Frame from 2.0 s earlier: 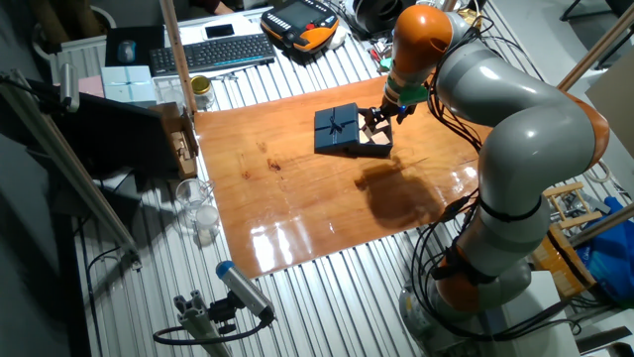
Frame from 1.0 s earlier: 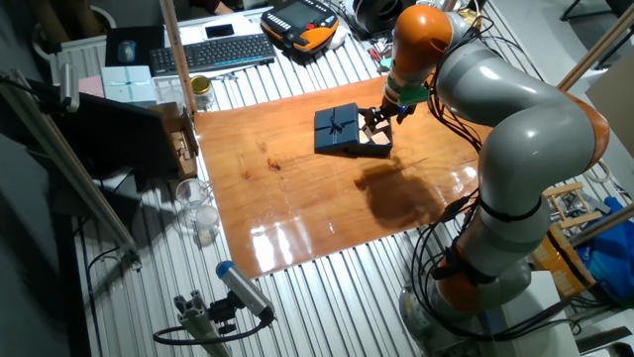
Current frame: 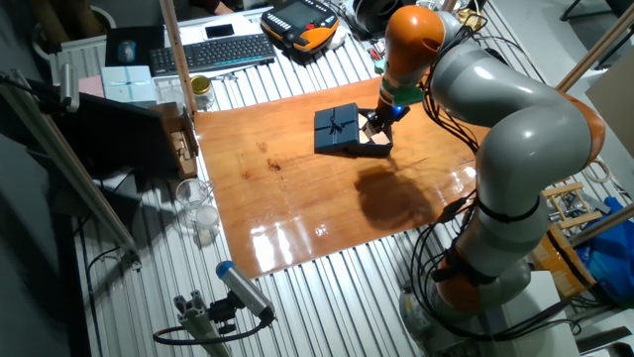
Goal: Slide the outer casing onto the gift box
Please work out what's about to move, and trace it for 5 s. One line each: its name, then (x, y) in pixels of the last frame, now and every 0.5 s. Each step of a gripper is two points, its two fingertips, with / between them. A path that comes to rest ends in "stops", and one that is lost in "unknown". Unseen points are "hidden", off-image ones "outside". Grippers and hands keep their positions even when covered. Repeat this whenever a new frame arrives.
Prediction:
gripper: (376, 130)/(383, 128) (377, 131)/(377, 131) (373, 133)/(373, 133) (368, 134)/(368, 134) (364, 135)/(364, 135) (358, 136)/(358, 136) (352, 137)/(352, 137) (351, 137)/(351, 137) (351, 137)/(351, 137) (351, 137)/(351, 137) (345, 138)/(345, 138)

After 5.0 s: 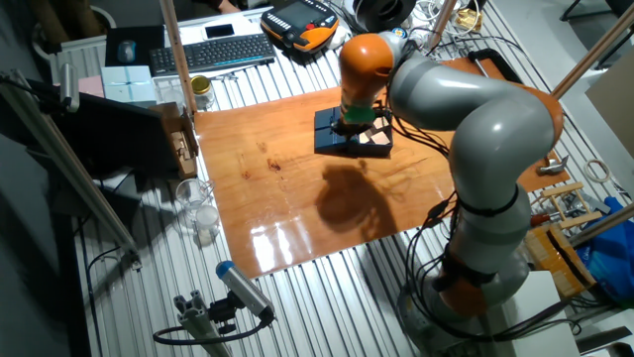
gripper: (347, 138)/(347, 138) (333, 140)/(333, 140) (326, 141)/(326, 141) (322, 141)/(322, 141) (319, 141)/(319, 141) (316, 142)/(316, 142) stops

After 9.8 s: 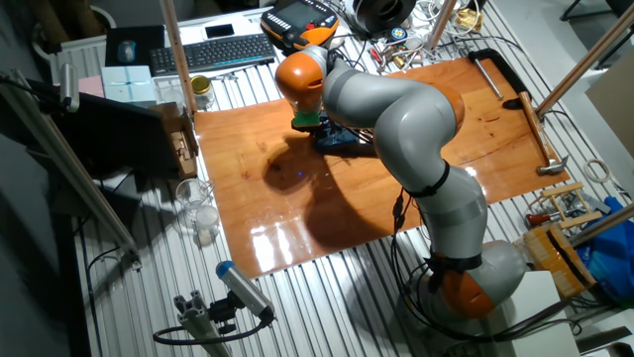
gripper: (311, 132)/(311, 132) (312, 132)/(312, 132) (314, 132)/(314, 132) (315, 132)/(315, 132) (317, 132)/(317, 132) (319, 131)/(319, 131) (320, 131)/(320, 131) (322, 132)/(322, 132) stops

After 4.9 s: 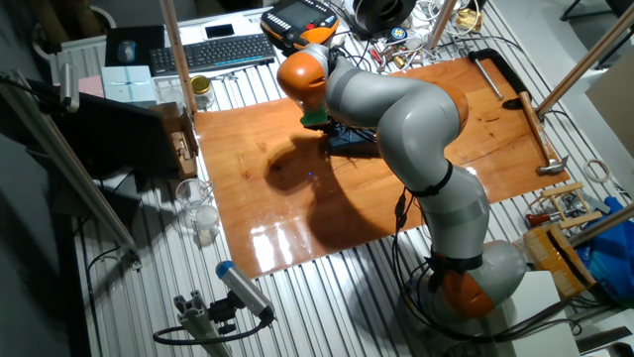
dark blue gift box lid with bow: (350, 127) (351, 127) (353, 126) (355, 126) (356, 126) (358, 126) (359, 126) (361, 126) (362, 126) stops
gripper: (324, 130)/(324, 130) (326, 128)/(326, 128) (327, 127)/(327, 127) (329, 126)/(329, 126) (330, 126)/(330, 126) (332, 125)/(332, 125) (334, 124)/(334, 124) (335, 124)/(335, 124) stops

